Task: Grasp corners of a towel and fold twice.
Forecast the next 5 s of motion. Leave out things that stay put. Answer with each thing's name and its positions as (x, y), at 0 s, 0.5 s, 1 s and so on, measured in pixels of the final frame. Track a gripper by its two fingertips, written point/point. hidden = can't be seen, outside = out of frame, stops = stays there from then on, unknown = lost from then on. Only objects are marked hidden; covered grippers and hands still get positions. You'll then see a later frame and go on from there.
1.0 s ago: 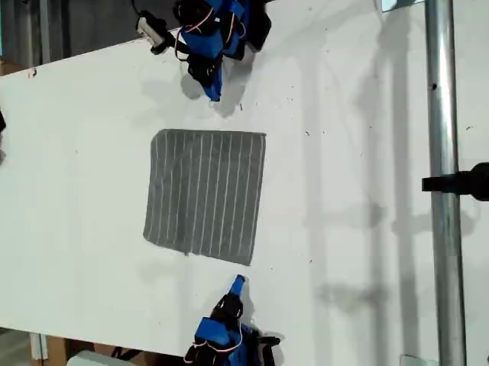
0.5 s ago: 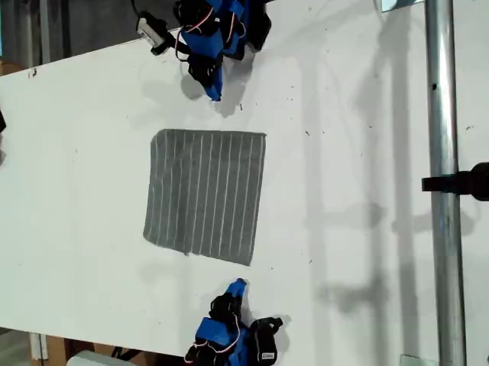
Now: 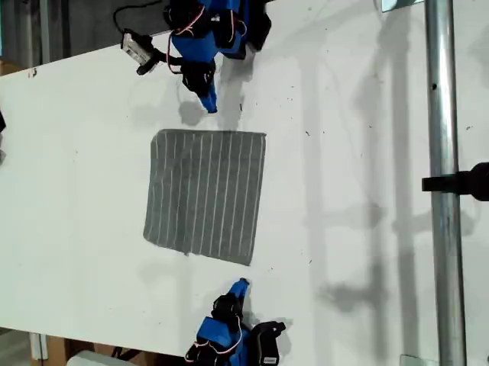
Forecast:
robot's left gripper: (244, 281)/(244, 281) (244, 281)/(244, 281) (244, 281)/(244, 281) (244, 282)/(244, 282) (244, 283)/(244, 283) (216, 285)/(216, 285) (212, 263)/(227, 244) (227, 262)/(242, 241) (235, 263)/(237, 260) (231, 256)/(231, 256) (220, 260)/(220, 259)
robot's right gripper: (211, 112)/(211, 112) (222, 123)/(222, 120) (240, 128)/(234, 109) (249, 134)/(241, 115) (247, 145)/(247, 144) (248, 146)/(247, 146) (248, 146)/(247, 146) (248, 146)/(248, 146) (249, 147)/(249, 146) (247, 144)/(247, 144) (232, 147)/(232, 147)

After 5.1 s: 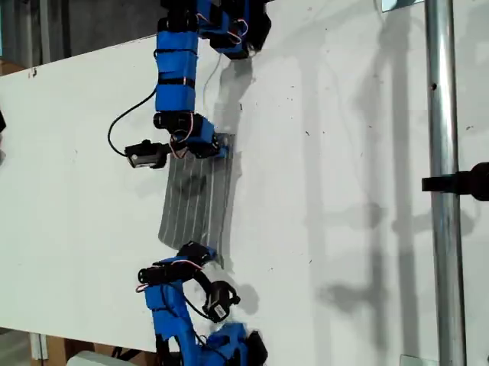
grey striped towel: (197, 194) (175, 189) (180, 188) (185, 189) (185, 189) (185, 189) (184, 191) (203, 152) (205, 166) (201, 169) (201, 169)
robot's left gripper: (211, 258)/(211, 257) (153, 239)/(153, 239) (164, 239)/(165, 238) (177, 249)/(182, 237) (175, 269)/(183, 246) (217, 278)/(228, 260) (218, 286)/(228, 269) (219, 290)/(228, 276) (220, 292)/(228, 278) (221, 290)/(229, 277) (226, 277)/(228, 275)
robot's right gripper: (224, 147)/(224, 146) (156, 142)/(156, 142) (176, 141)/(176, 141) (200, 140)/(197, 126) (194, 106)/(197, 84) (199, 121)/(206, 98) (188, 147)/(191, 131) (202, 103)/(202, 102) (193, 151)/(193, 150) (157, 162)/(160, 153) (190, 99)/(190, 99)

